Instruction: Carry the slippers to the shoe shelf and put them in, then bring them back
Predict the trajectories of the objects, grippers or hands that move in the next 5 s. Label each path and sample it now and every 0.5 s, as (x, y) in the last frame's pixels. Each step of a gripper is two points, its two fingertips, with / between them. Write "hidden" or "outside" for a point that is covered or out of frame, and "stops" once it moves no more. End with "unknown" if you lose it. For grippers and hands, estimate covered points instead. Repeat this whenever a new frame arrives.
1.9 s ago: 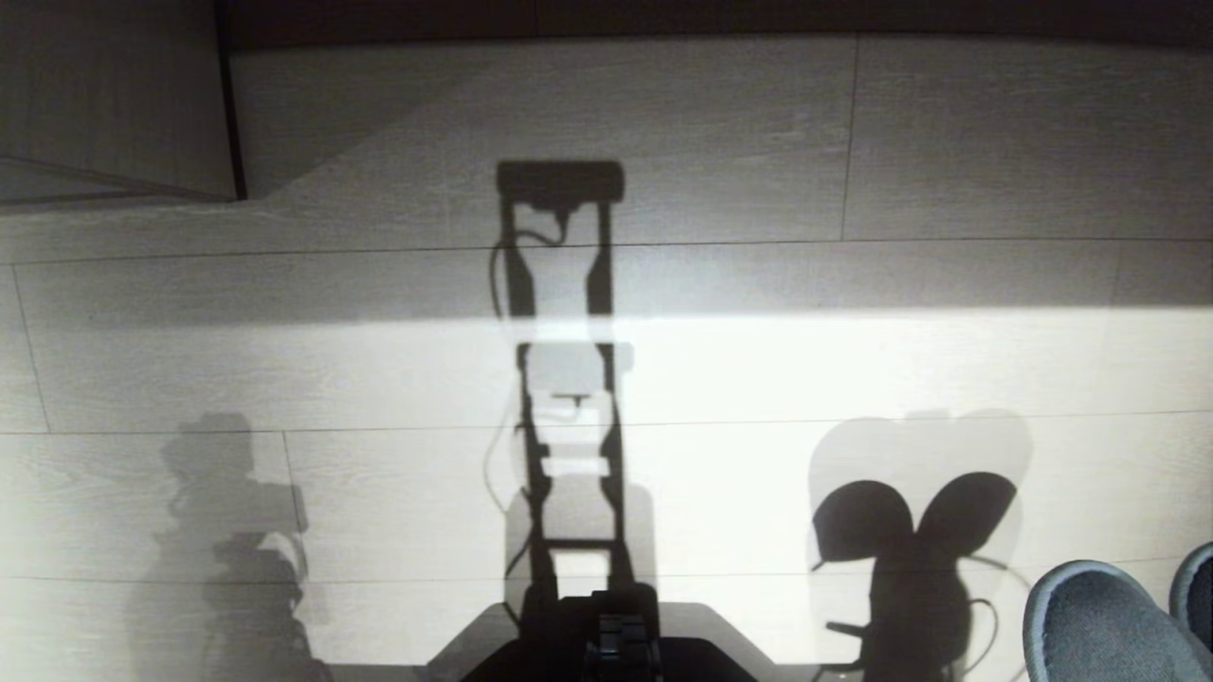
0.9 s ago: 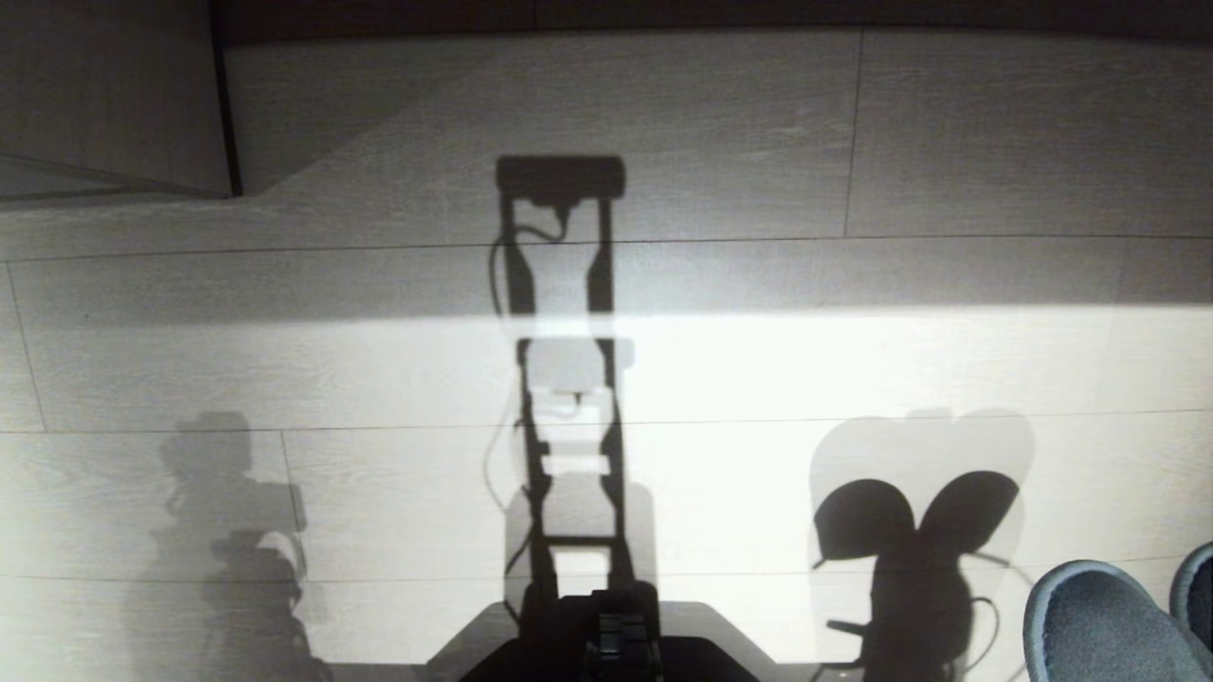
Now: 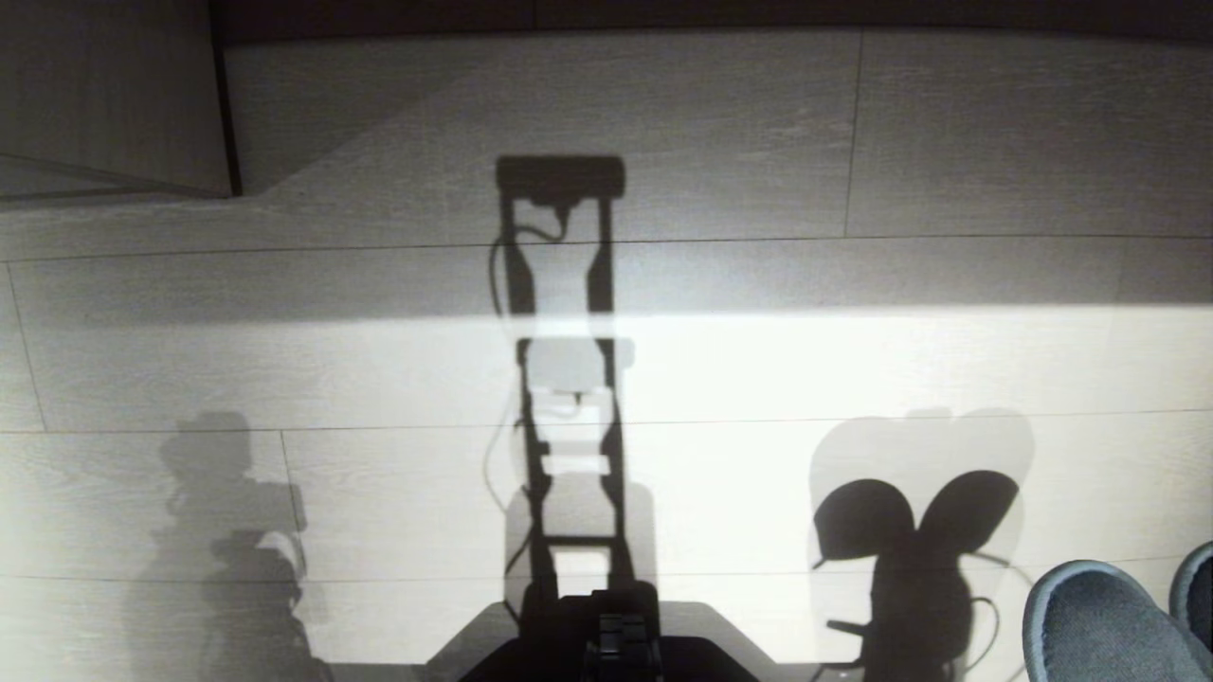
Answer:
grey slipper: (1124, 652) (1188, 577) (1152, 421) (1073, 362) (1007, 256) (969, 180) (946, 140) (922, 99) (910, 93) (900, 97) (890, 100)
grey slipper: (1198, 601) hidden (1204, 284) (1178, 305) (1129, 236) (1090, 163) (1064, 120) (1038, 77) (1023, 70) (1011, 72) (999, 74)
robot's right gripper: outside outside outside (1098, 325)/(1102, 325) (1047, 190)/(1051, 190) (1022, 62)/(1026, 62) (987, 38)/(990, 38) (969, 22)/(973, 22) (947, 35)/(950, 35) (932, 52)/(935, 52) (917, 59)/(936, 58)

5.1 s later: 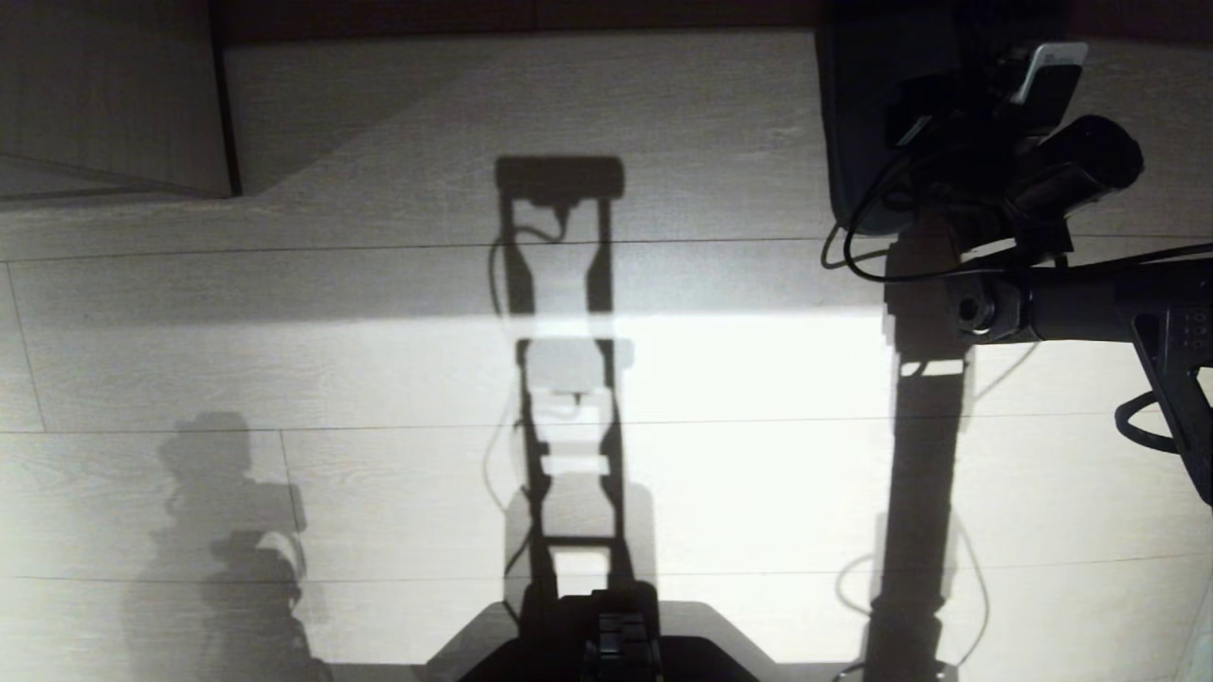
grey slipper: (997, 74) (1007, 70) (1017, 65) (1020, 61) (1014, 63) stops
robot's right gripper: (914, 58)/(942, 56) (916, 37)/(989, 36) outside/(1047, 4) (958, 0)/(1059, 8) (942, 20)/(1043, 26) (934, 45)/(1033, 50) (967, 43)/(1072, 49) (1016, 31)/(1111, 37) (1157, 28)/(1161, 29) (1203, 114)/(1207, 114) outside

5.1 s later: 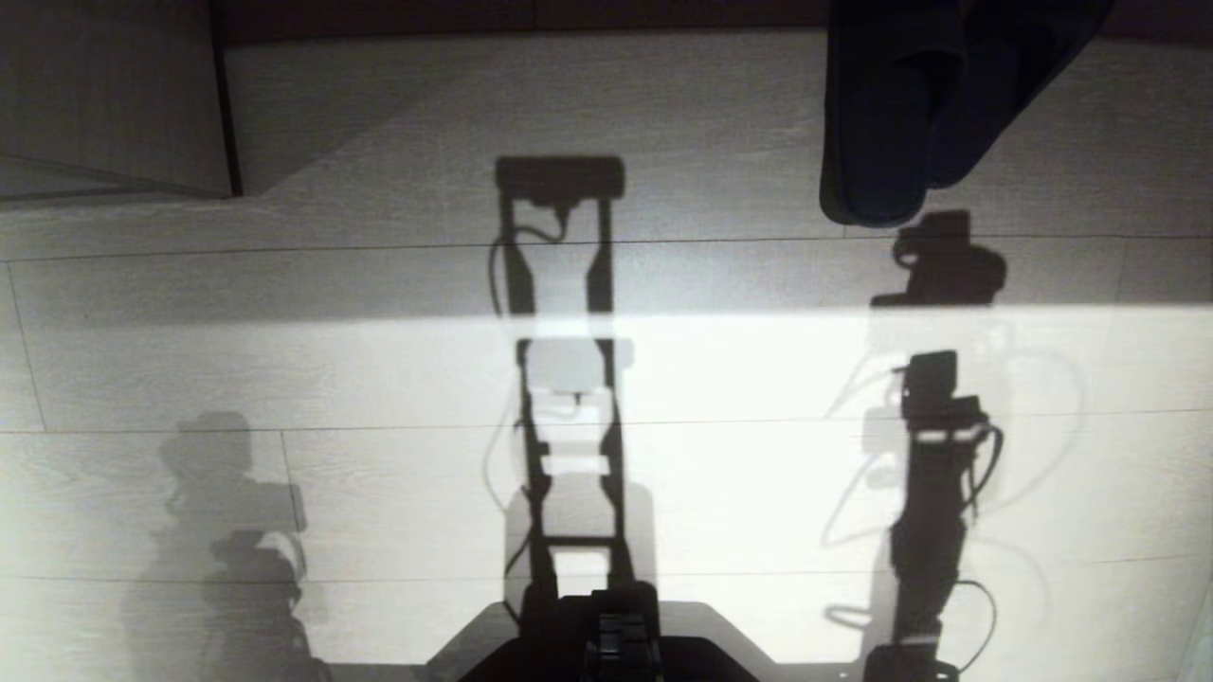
grey slipper: (889, 91) (889, 91) (889, 91) (889, 91) (879, 101) (835, 147) (802, 196) (777, 241) (758, 281) (744, 317) (734, 349)
grey slipper: (1010, 64) (1010, 64) (1010, 64) (1010, 65) (997, 77) (940, 126) (892, 179) (857, 225) (829, 266) (808, 303) (792, 337)

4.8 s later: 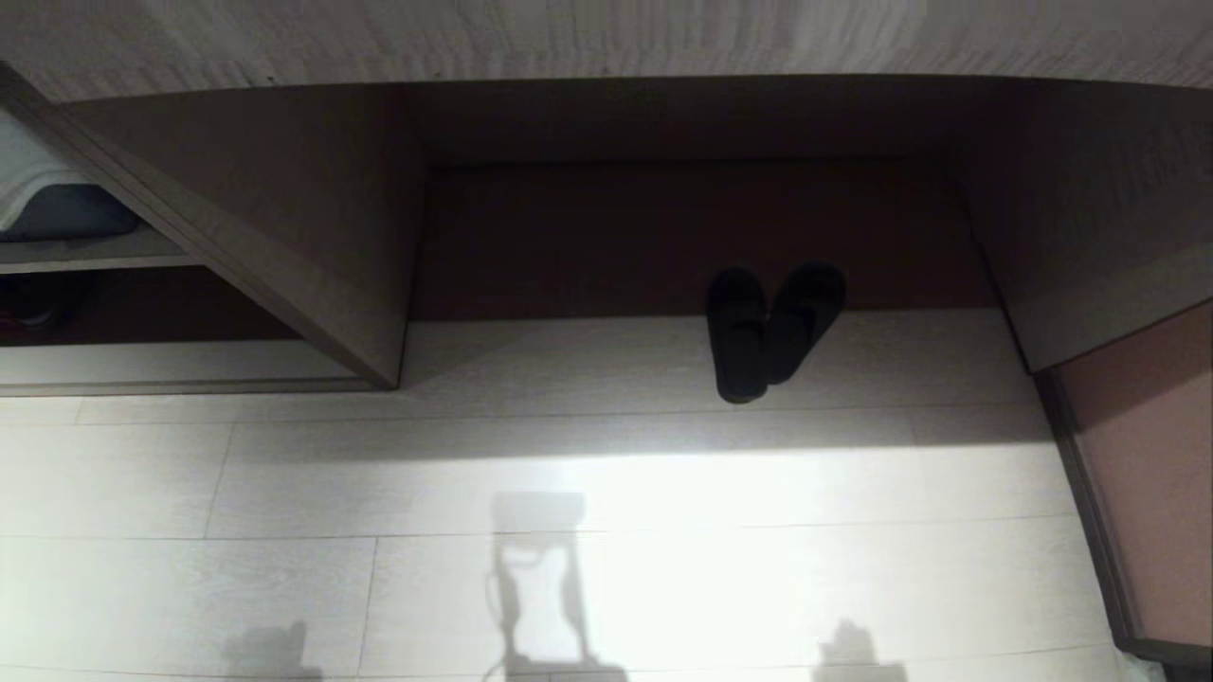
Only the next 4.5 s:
grey slipper: (737, 335) (728, 369) (720, 402) (715, 432) (710, 463) (707, 495) (706, 526) (705, 543) (704, 555) (703, 563)
grey slipper: (798, 324) (784, 358) (771, 390) (764, 422) (758, 454) (753, 485) (750, 516) (748, 533) (747, 545) (747, 553)

